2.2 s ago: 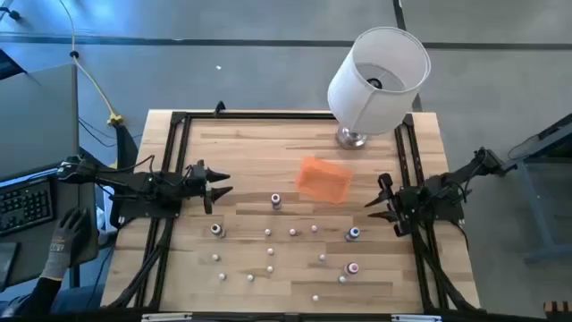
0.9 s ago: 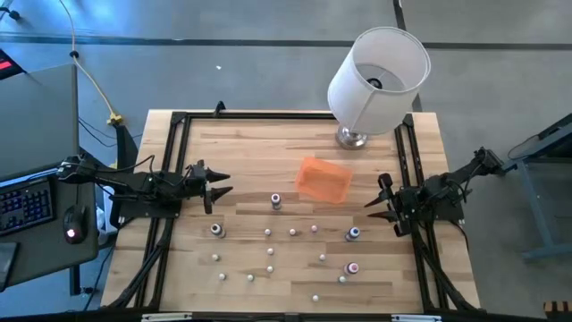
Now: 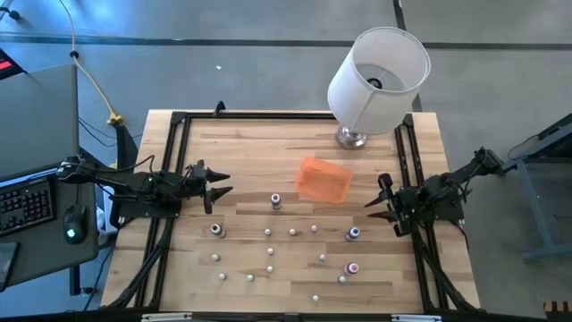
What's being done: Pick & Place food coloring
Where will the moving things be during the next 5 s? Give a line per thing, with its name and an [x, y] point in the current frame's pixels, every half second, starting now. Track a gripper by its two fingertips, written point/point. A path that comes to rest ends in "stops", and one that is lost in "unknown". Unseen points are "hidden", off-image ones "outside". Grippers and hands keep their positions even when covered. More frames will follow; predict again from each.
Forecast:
blue food coloring bottle: [352, 234] [352, 234] [352, 234] [352, 234] [352, 234] [352, 234] [352, 234] [352, 234] [352, 230] [348, 207] [345, 184]
robot's right gripper: [367, 215]/[365, 207] [367, 215]/[365, 207] [367, 215]/[365, 207] [367, 215]/[365, 207] [368, 214]/[365, 206] [368, 206]/[366, 197] [369, 211]/[366, 203] [357, 230]/[353, 222] [353, 236]/[349, 229] [350, 232]/[349, 229] [345, 191]/[346, 187]

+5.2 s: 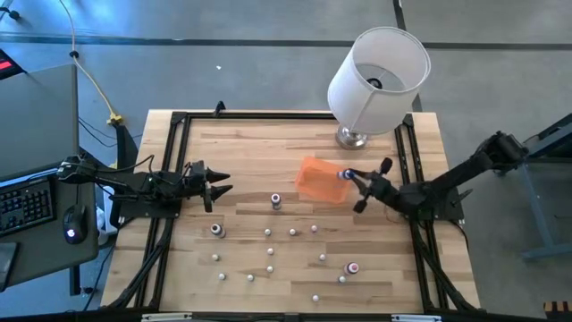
pink food coloring bottle: [351, 268] [351, 268] [351, 268] [351, 268] [351, 268] [351, 268] [344, 260] [337, 252] [334, 232] [339, 195] [339, 186]
robot's right gripper: [347, 172]/[348, 170] [347, 169]/[348, 167] [345, 166]/[349, 163] [338, 191]/[338, 185] [359, 250]/[354, 244] [350, 277]/[345, 272] [351, 276]/[345, 270] [345, 269]/[344, 268] [331, 206]/[331, 204] [339, 180]/[341, 179] [335, 180]/[337, 177]

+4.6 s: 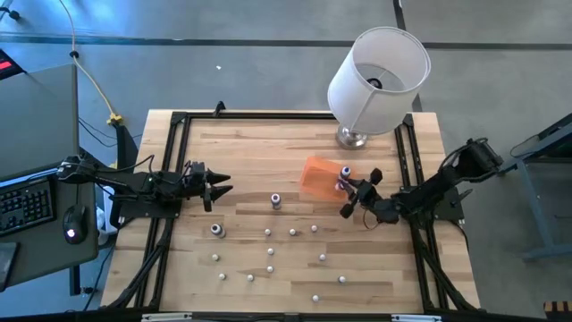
purple food coloring bottle: [276, 201] [276, 201] [276, 201] [276, 201] [276, 201] [276, 201] [276, 201] [276, 201] [277, 200] [299, 195] [322, 179]
robot's left gripper: [231, 178]/[233, 187] [231, 178]/[233, 187] [231, 178]/[233, 187] [230, 173]/[233, 182] [243, 178]/[244, 190] [275, 187]/[277, 199] [277, 187]/[281, 199] [275, 189]/[278, 199] [277, 195]/[277, 195] [296, 188]/[296, 188] [325, 170]/[326, 170]
robot's right gripper: [339, 179]/[340, 178] [334, 180]/[337, 177] [329, 176]/[331, 172] [312, 203]/[313, 198] [343, 195]/[344, 190] [355, 192]/[355, 187] stops

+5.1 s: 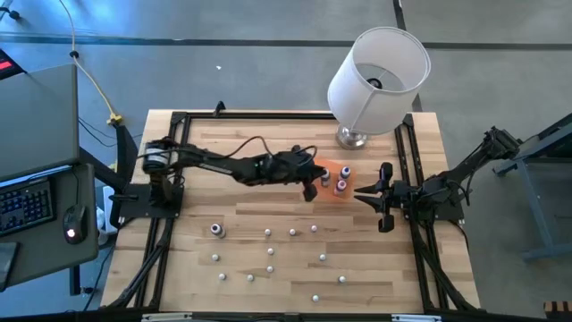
purple food coloring bottle: [325, 177] [332, 175] [334, 171] stops
robot's left gripper: [327, 170]/[327, 170] [337, 164]/[338, 165] [335, 165]/[335, 165] [334, 160]/[337, 164] [330, 158]/[332, 165] [263, 177]/[263, 182] [230, 217]/[232, 221] [220, 220]/[223, 229] [217, 223]/[220, 232] [217, 221]/[221, 229] [216, 226]/[217, 228]
robot's right gripper: [355, 196]/[355, 191] [354, 196]/[355, 191] [354, 196]/[355, 191] [354, 197]/[354, 192] [354, 199]/[354, 194] [346, 203]/[346, 199] [343, 211]/[343, 207] stops

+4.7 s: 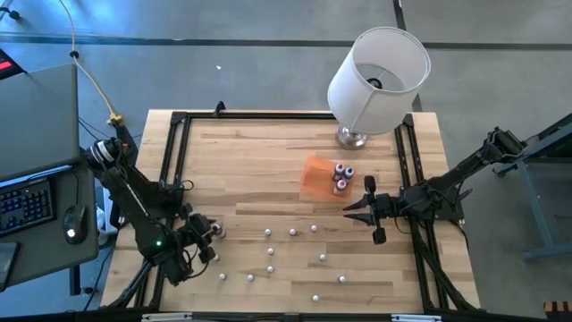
dark green food coloring bottle: [218, 231] [218, 230] [259, 209] [301, 188] [323, 182] [336, 182] [335, 184] stops
robot's left gripper: [217, 222]/[220, 228] [218, 224]/[219, 226] [239, 218]/[239, 219] [302, 180]/[302, 181] [331, 167]/[332, 168] [339, 170]/[339, 171] [336, 175]/[336, 177] [340, 180]/[340, 182] [340, 182]/[341, 187] [334, 183]/[334, 188] [278, 175]/[278, 182]
robot's right gripper: [344, 215]/[343, 210] [344, 215]/[343, 210] [344, 212]/[344, 208] [346, 193]/[347, 189] [352, 188]/[352, 183] [351, 189]/[352, 184] [351, 191]/[351, 186] [351, 190]/[351, 186] [351, 192]/[351, 187] [351, 210]/[351, 205] [342, 223]/[341, 218]

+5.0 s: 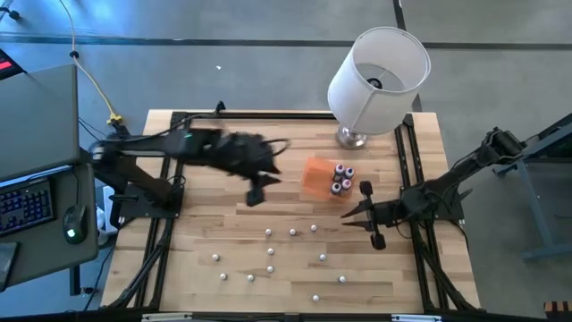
small white-capped vial: [322, 258] [322, 258] [322, 258] [324, 258] [323, 256] [322, 216] [324, 177] hidden hidden [322, 182] [322, 182]
robot's left gripper: [278, 175]/[278, 182] [239, 207]/[240, 214] [239, 204]/[240, 210] [239, 205]/[241, 211] [239, 207]/[241, 213] [239, 207]/[241, 213] [239, 207]/[241, 213] [239, 206]/[241, 212] [239, 208]/[241, 214] stops
robot's right gripper: [342, 223]/[341, 218] [337, 229]/[336, 224] [332, 254]/[327, 243] [322, 266]/[317, 257] [320, 262]/[318, 259] [311, 199]/[311, 194] [319, 174]/[319, 170] [310, 177]/[311, 173] [311, 179]/[312, 172] [325, 219]/[324, 212] [314, 232]/[313, 225]

